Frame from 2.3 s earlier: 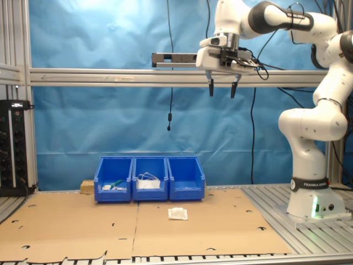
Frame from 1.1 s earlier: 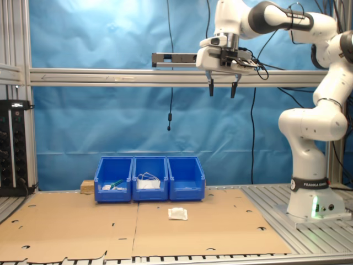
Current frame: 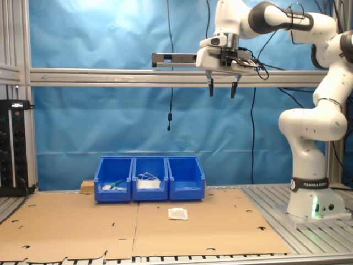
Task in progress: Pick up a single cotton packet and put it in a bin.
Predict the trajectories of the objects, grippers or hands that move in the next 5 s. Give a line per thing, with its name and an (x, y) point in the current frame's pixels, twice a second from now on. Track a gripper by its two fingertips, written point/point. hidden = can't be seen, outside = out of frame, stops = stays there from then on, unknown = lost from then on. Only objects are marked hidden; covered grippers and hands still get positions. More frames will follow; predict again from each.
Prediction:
gripper: (211, 96)/(231, 98) (211, 96)/(231, 98) (211, 96)/(231, 98) (211, 96)/(231, 98) (213, 100)/(233, 101) (208, 115)/(228, 115) (201, 133)/(221, 131) (196, 147)/(216, 145) (196, 167)/(216, 164) (191, 176)/(211, 173) (183, 180)/(203, 177)

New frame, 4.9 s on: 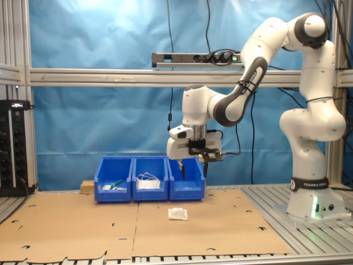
gripper: (184, 179)/(204, 176) (179, 185)/(199, 182) (179, 192)/(199, 189) (180, 199)/(199, 195) (177, 206)/(197, 202) (167, 203)/(186, 200) (164, 203)/(184, 200) (167, 205)/(187, 202) (171, 210)/(191, 206) (172, 213)/(191, 209) (171, 214)/(190, 209)

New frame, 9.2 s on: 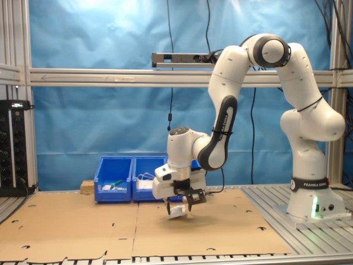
white cotton packet: (176, 212) (177, 212) (178, 212) (178, 213) (178, 212) (182, 201) (180, 181) (184, 163) (188, 154) (186, 149) (186, 145)
gripper: (169, 214)/(189, 210) (172, 213)/(186, 210) (177, 212)/(179, 211) (177, 212)/(179, 211) (177, 212)/(179, 211) (181, 202)/(183, 202) (178, 181)/(181, 181) (181, 163)/(184, 164) (185, 154)/(188, 154) (185, 146)/(187, 146) (184, 145)/(187, 146)

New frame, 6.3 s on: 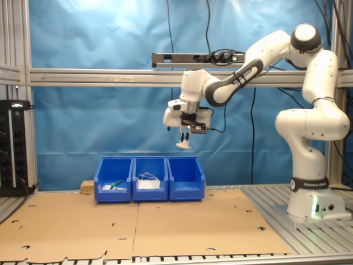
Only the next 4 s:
white cotton packet: (184, 145) (184, 145) (184, 145) (182, 160) (180, 185) stops
gripper: (182, 144)/(185, 144) (182, 144)/(185, 145) (182, 145)/(185, 145) (182, 145)/(185, 145) (176, 145)/(190, 145) stops

